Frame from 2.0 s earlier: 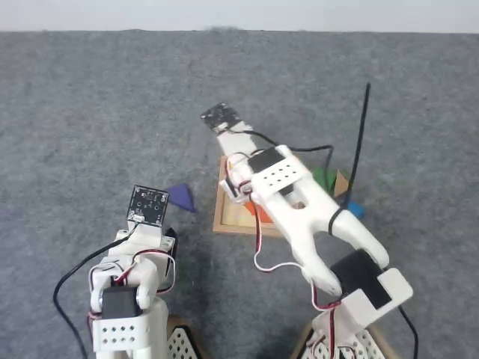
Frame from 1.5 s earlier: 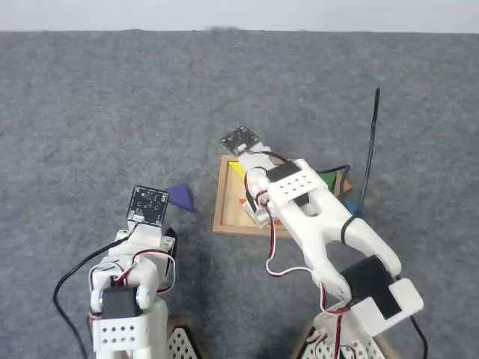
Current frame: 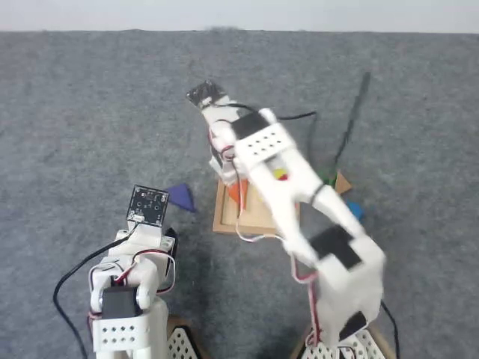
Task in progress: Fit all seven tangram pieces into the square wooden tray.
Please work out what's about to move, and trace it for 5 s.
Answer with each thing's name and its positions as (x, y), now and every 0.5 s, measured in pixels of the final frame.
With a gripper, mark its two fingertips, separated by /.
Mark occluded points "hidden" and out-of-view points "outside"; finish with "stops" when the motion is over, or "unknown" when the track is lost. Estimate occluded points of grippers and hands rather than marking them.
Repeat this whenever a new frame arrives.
small tan triangle: (341, 185) hidden (341, 185) hidden hidden hidden (334, 168) hidden hidden hidden (357, 165)
right gripper: (240, 182)/(248, 179) (320, 199)/(327, 197) (325, 187)/(333, 185) (330, 185)/(338, 184) (335, 185)/(344, 185) (331, 173)/(339, 174) (328, 164)/(337, 167) (331, 163)/(347, 171) (340, 160)/(355, 171) (348, 157)/(362, 171) (354, 155)/(367, 172)

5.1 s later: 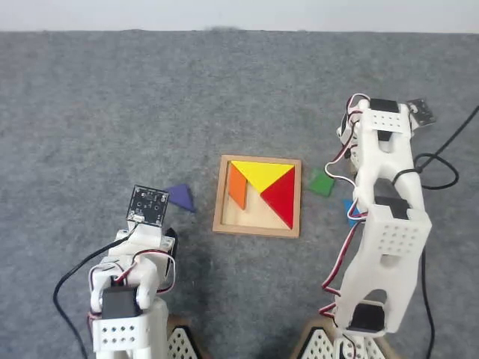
small tan triangle: (357, 165) (371, 161) (375, 159) hidden (372, 158) (372, 158) (375, 161) (347, 164) (301, 168) (310, 197) (324, 220)
right gripper: (355, 156)/(367, 172) (370, 154)/(381, 170) (378, 161)/(388, 170) (335, 172)/(346, 174) (354, 158)/(368, 168) (374, 151)/(387, 165) (373, 152)/(387, 167) (336, 158)/(356, 164) (289, 167)/(310, 164) (300, 197)/(320, 191) (314, 217)/(334, 211)

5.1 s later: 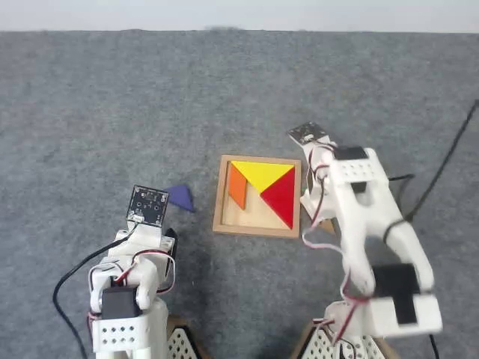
small tan triangle: (326, 224) hidden (328, 223) (328, 223) hidden hidden (254, 200) (254, 201) hidden hidden (248, 189)
right gripper: (317, 221)/(336, 214) (310, 230)/(329, 222) (318, 222)/(338, 216) (312, 219)/(331, 213) (273, 208)/(292, 199) (255, 202)/(273, 193) (246, 200)/(264, 191) (251, 205)/(270, 195) (253, 206)/(272, 197) (250, 199)/(267, 191) (251, 199)/(269, 190)

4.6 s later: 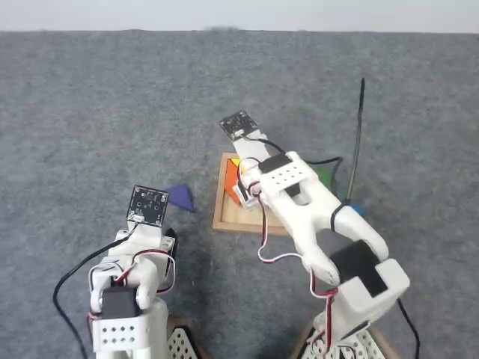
right gripper: (249, 197)/(266, 189) (252, 199)/(269, 191) (321, 207)/(339, 203) (325, 201)/(345, 197) (311, 186)/(334, 184) (309, 182)/(334, 185) (310, 181)/(333, 184) (294, 188)/(315, 186) (251, 217)/(269, 204) (248, 216)/(265, 201) (248, 216)/(265, 201)

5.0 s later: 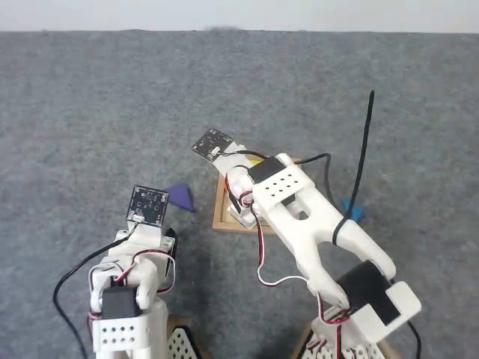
small blue triangle: (353, 212) (353, 212) hidden (353, 212) (353, 213) (353, 216) (348, 214) (312, 207) (263, 204) (258, 212) (276, 220)
right gripper: (248, 216)/(265, 201) (249, 216)/(267, 201) (262, 214)/(280, 201) (317, 214)/(338, 206) (341, 216)/(362, 210) (343, 215)/(362, 210) (339, 211)/(356, 206) (304, 205)/(320, 198) (253, 204)/(268, 194) (249, 214)/(261, 201) (269, 224)/(276, 209)

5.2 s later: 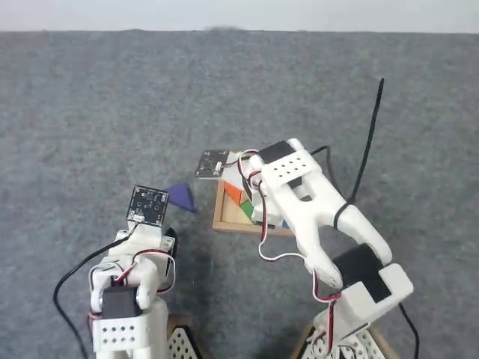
left gripper: (163, 231)/(171, 230) (163, 231)/(171, 230) (163, 231)/(171, 230) (163, 231)/(171, 230) (163, 231)/(171, 230) (163, 231)/(171, 230) (163, 231)/(171, 230) (160, 229)/(167, 229) (145, 222)/(152, 221) (138, 212)/(148, 212) (136, 191)/(158, 194)
right gripper: (274, 225)/(279, 210) (274, 226)/(276, 210) (274, 227)/(276, 209) (295, 231)/(304, 218) (315, 236)/(331, 227) (326, 238)/(343, 233) (338, 240)/(354, 238) (363, 244)/(375, 244) (365, 248)/(373, 248) stops

